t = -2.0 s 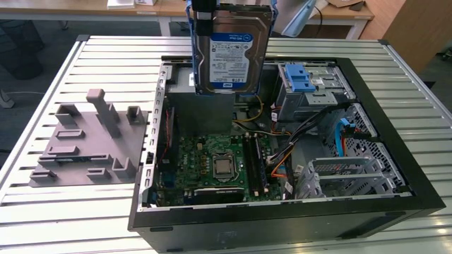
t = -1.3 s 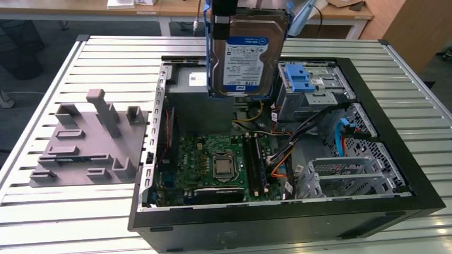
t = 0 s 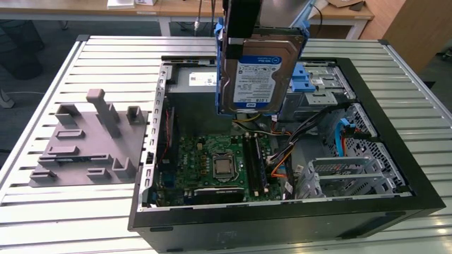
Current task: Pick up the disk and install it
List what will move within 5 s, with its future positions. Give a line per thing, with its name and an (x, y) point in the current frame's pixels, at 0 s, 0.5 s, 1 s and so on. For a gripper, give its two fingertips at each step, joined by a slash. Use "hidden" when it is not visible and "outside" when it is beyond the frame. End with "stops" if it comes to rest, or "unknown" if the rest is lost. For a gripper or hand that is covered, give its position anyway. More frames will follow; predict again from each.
hard drive in blue caddy: (258, 72) (258, 72) (258, 72) (258, 74) (259, 75) (259, 76) (260, 78) (260, 81) (261, 84) (262, 87) (263, 89)
gripper: (233, 46)/(234, 58) (233, 46)/(234, 58) (233, 46)/(235, 58) (233, 46)/(235, 58) (234, 47)/(235, 59) (234, 49)/(235, 61) (234, 52)/(236, 65) (235, 55)/(236, 68) (235, 58)/(237, 71) (236, 62)/(238, 75) (236, 62)/(238, 76)

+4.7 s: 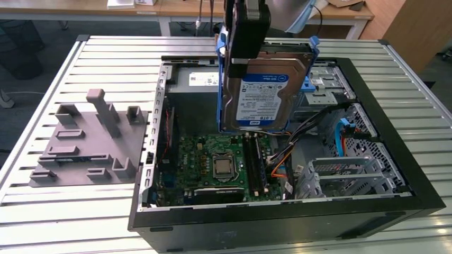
hard drive in blue caddy: (263, 89) (263, 89) (263, 90) (263, 91) (264, 93) (264, 93) (266, 93) (273, 93) (278, 94) (279, 98) (281, 100)
gripper: (236, 62)/(238, 76) (236, 62)/(238, 76) (236, 63)/(238, 76) (237, 65)/(238, 79) (237, 66)/(239, 80) (237, 66)/(239, 80) (237, 66)/(239, 80) (244, 67)/(246, 80) (252, 68)/(254, 82) (253, 73)/(255, 88) (253, 73)/(256, 88)

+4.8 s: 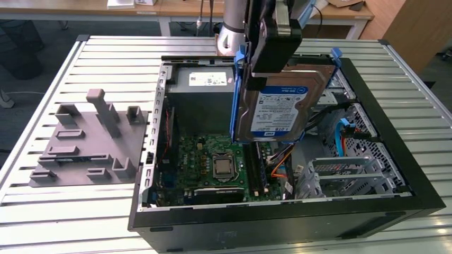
hard drive in blue caddy: (280, 100) (282, 100) (285, 101) (287, 101) (294, 101) (299, 105) (302, 111) (307, 113) (312, 115) stops
gripper: (253, 73)/(256, 88) (253, 73)/(256, 88) (253, 73)/(256, 88) (256, 73)/(259, 88) (270, 74)/(273, 89) (272, 79)/(276, 94) (275, 84)/(279, 100) (283, 86)/(288, 102) (285, 87)/(290, 103) stops

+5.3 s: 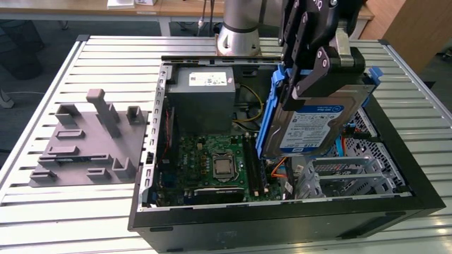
hard drive in blue caddy: (313, 118) (314, 118) (316, 121) (320, 124) (331, 127) (343, 130) (354, 133) (360, 134) (363, 133) (366, 133) (368, 133)
gripper: (286, 90)/(291, 106) (286, 91)/(292, 107) (291, 92)/(296, 109) (293, 98)/(299, 116) (300, 104)/(307, 122) (314, 106)/(321, 124) (330, 106)/(339, 124) (342, 106)/(351, 123) (343, 106)/(352, 123) stops

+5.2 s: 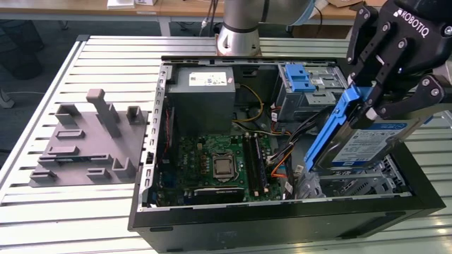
hard drive in blue caddy: (369, 133) (373, 134) (376, 135) (378, 135) (377, 135) (376, 136) (375, 138) (374, 140) stops
gripper: (348, 106)/(357, 123) (354, 106)/(363, 124) (358, 107)/(368, 125) (359, 108)/(369, 126) (358, 109)/(368, 126) (357, 109)/(367, 126) (359, 110)/(368, 127) (358, 113)/(367, 129) (356, 115)/(365, 131) stops

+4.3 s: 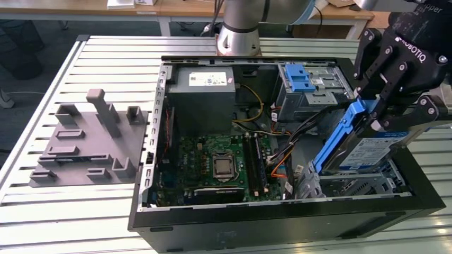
hard drive in blue caddy: (372, 143) (372, 143) (372, 143) (367, 148) (345, 172) (340, 176) stops
gripper: (355, 117)/(364, 133) (355, 117)/(364, 133) (355, 117)/(364, 133) (354, 118)/(363, 135) (350, 120)/(361, 141) (348, 127)/(356, 142) (348, 137)/(350, 140) (346, 142)/(346, 142) (344, 144)/(345, 144) stops

